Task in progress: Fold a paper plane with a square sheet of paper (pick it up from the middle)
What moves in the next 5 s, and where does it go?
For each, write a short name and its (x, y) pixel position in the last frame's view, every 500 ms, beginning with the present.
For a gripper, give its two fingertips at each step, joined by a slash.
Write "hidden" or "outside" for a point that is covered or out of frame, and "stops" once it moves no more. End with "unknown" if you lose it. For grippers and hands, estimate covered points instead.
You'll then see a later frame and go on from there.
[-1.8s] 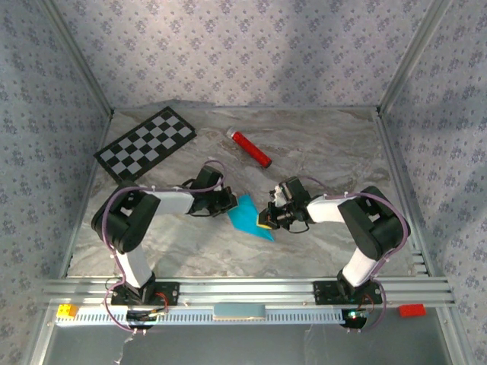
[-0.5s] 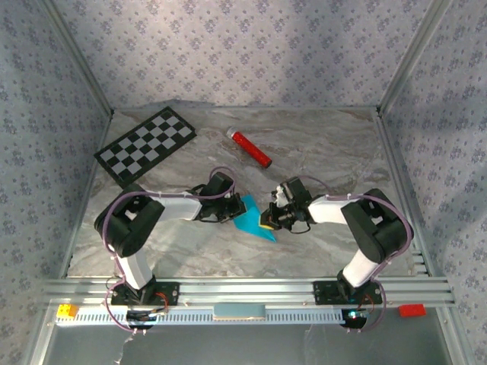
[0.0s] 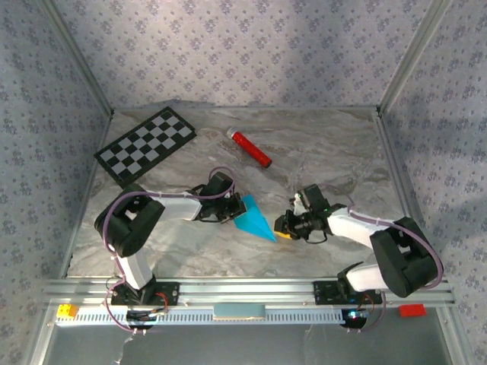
blue folded paper: (249, 217) (249, 217) (249, 217) (249, 217) (249, 217) (255, 211) (265, 201) (275, 190) (274, 191) (266, 199) (259, 207)
robot's left gripper: (244, 212)/(244, 211) (244, 212)/(244, 211) (244, 212)/(244, 211) (244, 212)/(244, 211) (244, 212)/(245, 211) (242, 209)/(249, 205) (221, 188)/(232, 184) (196, 200)/(208, 194) (191, 206)/(203, 198) (188, 207)/(200, 199) (195, 210)/(207, 201)
robot's right gripper: (274, 230)/(278, 233) (273, 238)/(278, 241) (272, 238)/(277, 240) (271, 237)/(274, 239) (269, 234)/(273, 236) (271, 234)/(271, 234) (284, 211)/(285, 211) (299, 206)/(299, 206) (291, 212)/(291, 212) (261, 231)/(264, 227) (258, 217)/(271, 213)

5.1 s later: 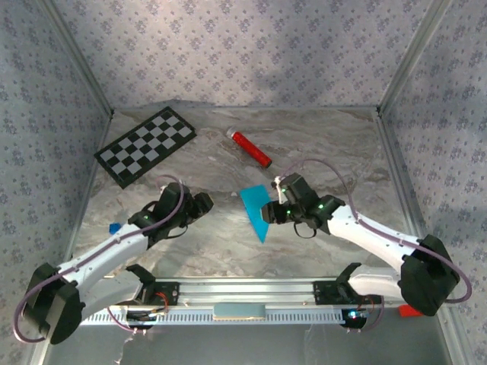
blue folded paper: (257, 209) (256, 209) (255, 210) (256, 212) (259, 216) (261, 220) stops
robot's left gripper: (197, 210)/(209, 202) (206, 209)/(218, 201) (219, 206)/(225, 202) (248, 202)/(250, 200) (249, 209)/(249, 209) (255, 215)/(255, 215) stops
robot's right gripper: (263, 213)/(273, 211) (259, 220)/(262, 221) (258, 227)/(259, 227) (253, 228)/(254, 229) (253, 228)/(255, 229) (275, 215)/(281, 221) (274, 219)/(280, 224) (274, 221)/(279, 225) (276, 212)/(282, 216) (272, 206)/(278, 210) (270, 208)/(276, 211)

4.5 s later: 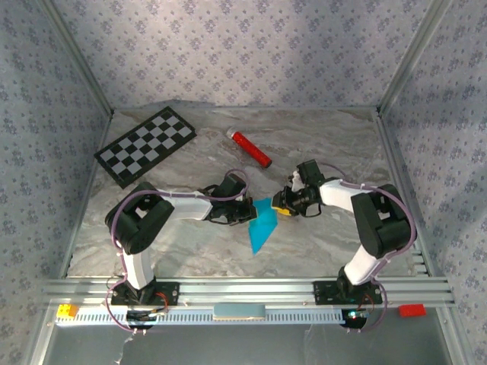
blue folded paper: (261, 221) (261, 221) (261, 221) (261, 221) (261, 221) (261, 221) (262, 219) (264, 215) stops
robot's left gripper: (255, 217)/(255, 217) (255, 217)/(255, 217) (255, 217)/(255, 217) (255, 217)/(255, 217) (255, 217)/(255, 217) (255, 217)/(255, 217) (250, 215)/(255, 213) (251, 216)/(257, 216) (262, 228)/(272, 234) (257, 228)/(266, 233) (257, 229)/(265, 233)

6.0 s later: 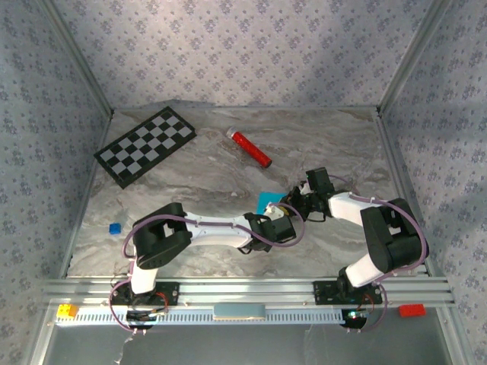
robot's right gripper: (278, 207)/(278, 207) (278, 207)/(278, 207) (284, 201)/(290, 207) (286, 203)/(292, 207) (273, 209)/(275, 210) (262, 214)/(263, 214) stops

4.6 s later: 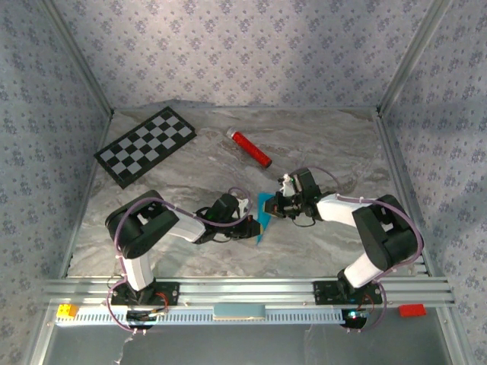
robot's left gripper: (263, 232)/(263, 232) (263, 232)/(263, 232) (263, 232)/(263, 232) (262, 234)/(264, 233) (262, 234)/(262, 234) (261, 237)/(261, 237) (259, 240)/(259, 240) (258, 242)/(258, 242) (258, 243)/(258, 243) (257, 243)/(258, 243) (248, 236)/(253, 235)

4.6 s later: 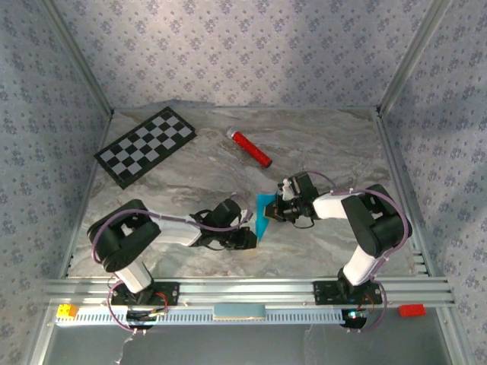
robot's left gripper: (255, 246)/(257, 245) (247, 231)/(251, 230) (254, 218)/(255, 218) (265, 220)/(265, 220) (267, 226)/(268, 226) (267, 230)/(267, 230) (263, 237)/(263, 237) (258, 246)/(258, 246) (252, 239)/(252, 239) (263, 224)/(263, 224) (261, 226)/(261, 226)

